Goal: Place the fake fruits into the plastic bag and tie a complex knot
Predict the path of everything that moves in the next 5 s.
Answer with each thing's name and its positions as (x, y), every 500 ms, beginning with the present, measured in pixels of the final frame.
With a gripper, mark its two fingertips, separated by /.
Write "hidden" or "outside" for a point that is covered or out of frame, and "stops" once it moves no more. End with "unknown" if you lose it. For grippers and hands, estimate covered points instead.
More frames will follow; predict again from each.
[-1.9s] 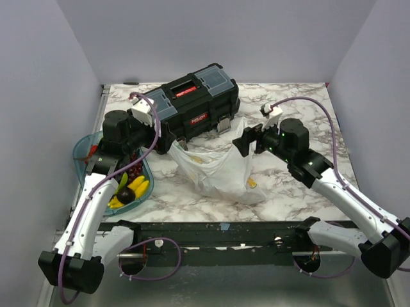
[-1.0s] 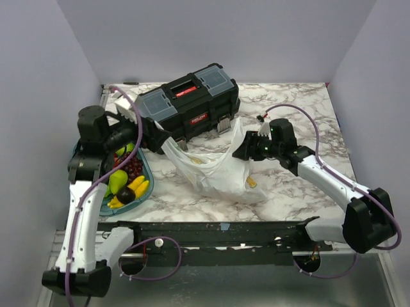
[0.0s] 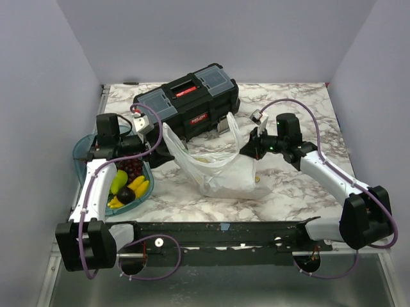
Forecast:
white plastic bag with lemon print: (220, 169) (222, 171) (226, 174) stops
robot's left gripper: (168, 137)/(175, 156) (188, 146)/(188, 146) (214, 148)/(214, 148) (224, 152)/(224, 153) (228, 154)/(228, 155) (219, 149)/(220, 157) (223, 154)/(223, 155) stops
robot's right gripper: (240, 151)/(240, 151) (237, 150)/(237, 150) (233, 153)/(233, 153) (231, 159)/(232, 150) (228, 154)/(229, 149) (230, 151)/(230, 151) (230, 154)/(231, 150) (228, 160)/(234, 150) (238, 158)/(246, 148) (234, 163)/(236, 154) (229, 156)/(230, 150)

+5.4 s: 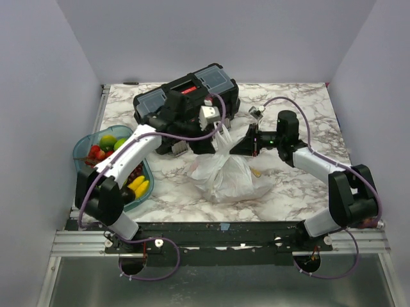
white plastic bag with lemon print: (227, 174) (227, 175) (227, 176) (227, 176) (229, 175) (230, 175) (232, 179) (233, 179) (233, 177) (233, 177) (217, 175)
robot's left gripper: (213, 142)/(216, 152) (193, 103)/(197, 123) (208, 121)/(207, 137) (208, 132)/(208, 134) (209, 144)/(209, 144) (220, 180)/(220, 180) (220, 158)/(220, 158) (226, 159)/(226, 159) (224, 160)/(224, 160) (225, 159)/(225, 159) (230, 155)/(230, 155)
robot's right gripper: (229, 152)/(229, 152) (229, 157)/(229, 157) (228, 162)/(228, 162) (228, 163)/(228, 162) (227, 153)/(227, 153) (229, 150)/(229, 150) (229, 155)/(229, 155) (232, 157)/(238, 149) (260, 123)/(265, 123) (234, 159)/(239, 158) (215, 160)/(216, 164)

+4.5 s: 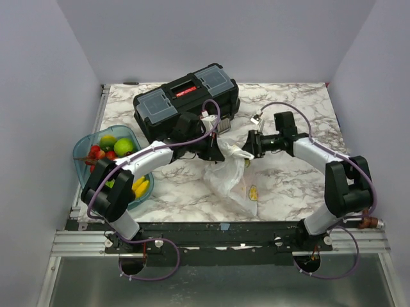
white plastic bag with lemon print: (233, 177) (217, 175) (218, 174) (218, 173) (217, 175) (218, 174) (220, 174) (221, 175) (221, 176) stops
robot's left gripper: (224, 159)/(225, 159) (230, 155)/(230, 155) (230, 156)/(230, 156) (230, 156)/(230, 156) (235, 156)/(235, 156) (236, 154)/(236, 154) (236, 155)/(236, 155) (236, 156)/(236, 156) (237, 157)/(237, 157) (238, 157)/(238, 157) (240, 150)/(240, 150)
robot's right gripper: (234, 158)/(239, 158) (215, 161)/(216, 164) (233, 158)/(236, 158) (236, 150)/(239, 149) (223, 165)/(226, 163) (225, 161)/(228, 159) (244, 149)/(246, 148) (237, 151)/(239, 150) (226, 156)/(228, 154) (220, 155)/(223, 154) (223, 160)/(226, 159)

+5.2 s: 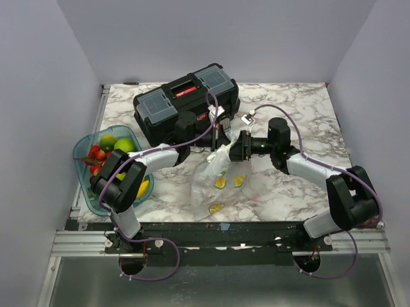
robot's left gripper: (241, 153)/(241, 153) (242, 161)/(242, 161) (241, 162)/(242, 162) (241, 163)/(241, 163) (241, 163)/(241, 163) (240, 163)/(240, 163) (220, 150)/(223, 151) (200, 154)/(203, 163) (208, 160)/(213, 173) (217, 155)/(223, 171) (218, 160)/(218, 160)
robot's right gripper: (220, 157)/(222, 157) (225, 155)/(229, 154) (247, 155)/(249, 153) (243, 158)/(245, 151) (236, 162)/(239, 153) (237, 158)/(237, 158) stops

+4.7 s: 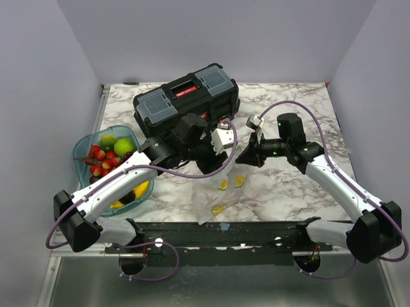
robot's left gripper: (219, 157)/(223, 167) (208, 154)/(208, 154) (189, 164)/(189, 164) (195, 165)/(195, 165) (194, 162)/(194, 162) (179, 151)/(179, 151) (180, 171)/(180, 171) (182, 165)/(187, 173) (190, 170)/(193, 177) (185, 161)/(185, 161) (181, 163)/(184, 169)
robot's right gripper: (235, 161)/(235, 160) (239, 159)/(239, 159) (257, 164)/(258, 164) (249, 170)/(251, 164) (249, 163)/(249, 162) (263, 148)/(263, 148) (269, 167)/(269, 167) (266, 172)/(272, 158) (259, 169)/(261, 162) (265, 156)/(265, 156) (265, 170)/(271, 158)

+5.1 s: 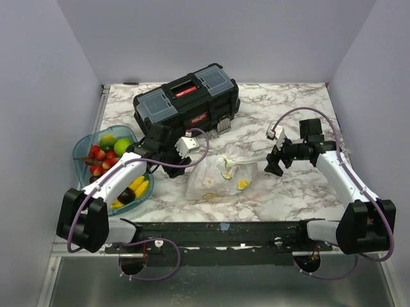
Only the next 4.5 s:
white plastic bag with lemon print: (222, 174) (221, 171) (220, 167) (223, 171) (232, 172) (237, 164) (237, 147) (236, 144) (236, 157) (236, 164)
robot's left gripper: (179, 163)/(184, 173) (185, 163)/(189, 172) (183, 163)/(183, 163) (185, 158)/(185, 158) (194, 173)/(194, 173) (199, 161)/(199, 161) (199, 131)/(199, 131) (200, 151)/(200, 151) (199, 162)/(200, 164) (195, 138)/(204, 160)
robot's right gripper: (264, 169)/(272, 153) (252, 164)/(256, 150) (259, 159)/(259, 159) (271, 152)/(271, 152) (274, 164)/(274, 163) (278, 151)/(278, 151) (284, 110)/(284, 109) (277, 127)/(277, 127) (278, 146)/(281, 143) (275, 147)/(286, 134)

